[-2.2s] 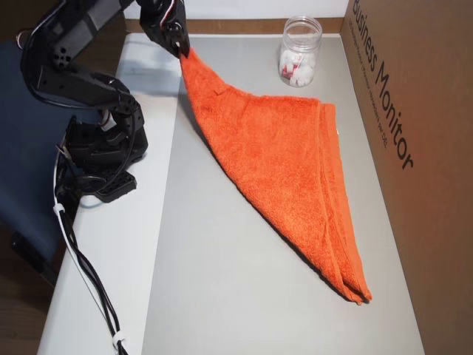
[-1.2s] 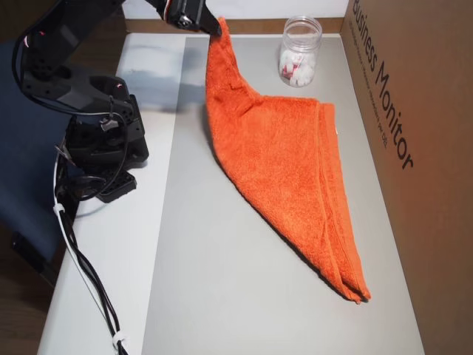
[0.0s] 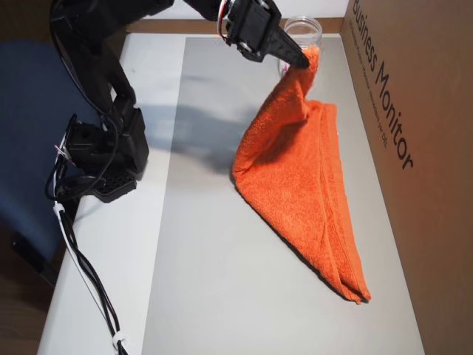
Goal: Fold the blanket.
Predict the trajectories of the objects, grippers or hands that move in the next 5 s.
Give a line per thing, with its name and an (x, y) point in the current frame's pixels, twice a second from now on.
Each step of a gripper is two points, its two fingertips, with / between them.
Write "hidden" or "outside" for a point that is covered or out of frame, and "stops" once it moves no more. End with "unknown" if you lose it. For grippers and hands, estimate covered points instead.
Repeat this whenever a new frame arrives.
orange towel: (302, 184) (310, 199) (314, 209) (315, 211) stops
black robot gripper: (307, 67)/(308, 64) (339, 121)/(341, 118) (367, 212)/(369, 208) (368, 248)/(370, 240) (369, 283)/(371, 272) (371, 310)/(371, 291) (376, 317)/(376, 292) (390, 286)/(390, 268) (391, 216)/(391, 209) (373, 172)/(374, 167) (332, 153)/(333, 149)

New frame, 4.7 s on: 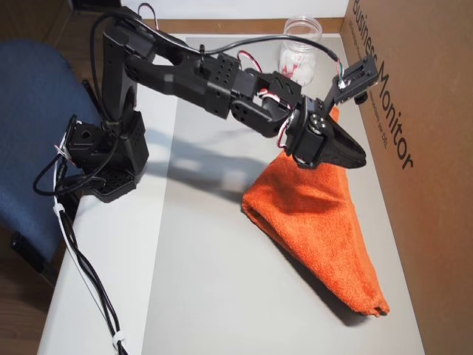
black robot gripper: (364, 164)/(365, 160) (310, 145)/(311, 141) (262, 129)/(264, 126) (233, 122)/(234, 119) (220, 127)/(222, 123) (214, 139)/(216, 134) (209, 152)/(211, 146) (197, 163)/(200, 157) (188, 172)/(192, 164) stops

